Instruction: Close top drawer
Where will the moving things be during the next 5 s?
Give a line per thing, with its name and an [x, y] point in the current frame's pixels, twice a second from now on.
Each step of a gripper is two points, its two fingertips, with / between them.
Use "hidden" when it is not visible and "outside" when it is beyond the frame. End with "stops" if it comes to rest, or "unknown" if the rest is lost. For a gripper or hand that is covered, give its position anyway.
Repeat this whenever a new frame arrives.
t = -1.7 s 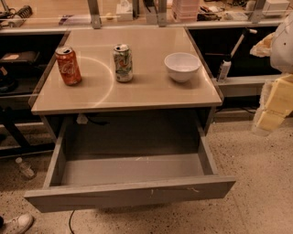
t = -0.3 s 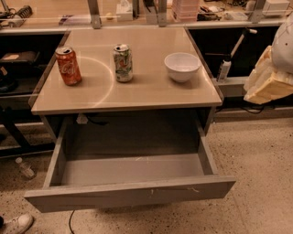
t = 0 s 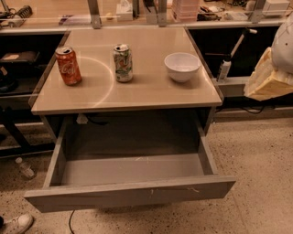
gray wooden drawer: [131, 162] [131, 162] [131, 162] [131, 162] [131, 162] [131, 162] [131, 162] [131, 162] [131, 162] [131, 161] [130, 155]
robot gripper with yellow fingers: [245, 89]/[246, 95] [245, 90]/[246, 96] [247, 91]/[249, 97] [259, 133]/[260, 139] [260, 159]/[261, 165] [251, 178]/[254, 185] [232, 192]/[234, 198] [214, 200]/[216, 206] [211, 202]/[213, 208] [206, 191]/[208, 197] [202, 182]/[204, 188]

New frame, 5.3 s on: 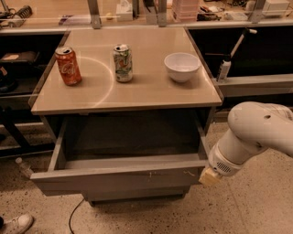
gray wooden drawer: [130, 150] [130, 148] [129, 142] [129, 136] [129, 131] [129, 130] [128, 128] [128, 126] [127, 123] stops
robot gripper with yellow fingers: [200, 176]/[202, 182] [199, 174]/[201, 179] [198, 168]/[200, 172] [196, 161]/[198, 166] [193, 155]/[195, 160] [192, 151]/[194, 155] [191, 146]/[193, 150] [190, 143]/[192, 147] [190, 140]/[192, 145] [189, 137]/[191, 141] [193, 139]/[195, 144]

